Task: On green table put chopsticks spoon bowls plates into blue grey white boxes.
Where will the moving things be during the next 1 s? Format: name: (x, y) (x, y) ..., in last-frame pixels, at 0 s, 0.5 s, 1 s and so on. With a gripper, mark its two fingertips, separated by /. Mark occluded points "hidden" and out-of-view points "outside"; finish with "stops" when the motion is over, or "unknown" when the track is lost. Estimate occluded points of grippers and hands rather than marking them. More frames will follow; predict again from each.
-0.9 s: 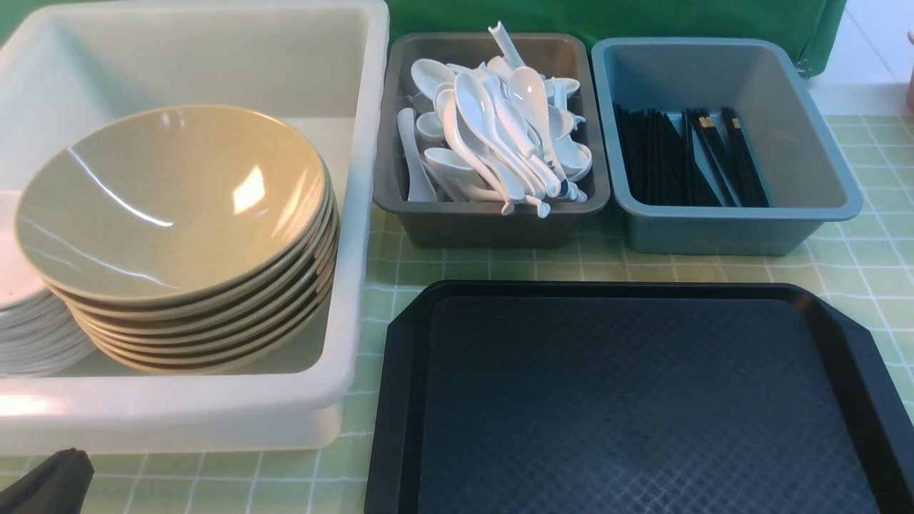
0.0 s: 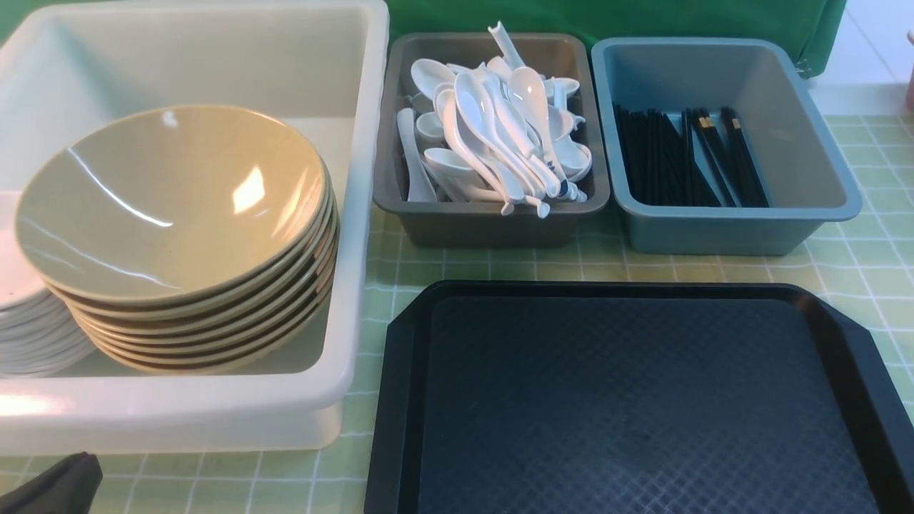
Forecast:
robot's left gripper: (98, 467)/(98, 467) (70, 444)/(70, 444) (77, 459)/(77, 459)

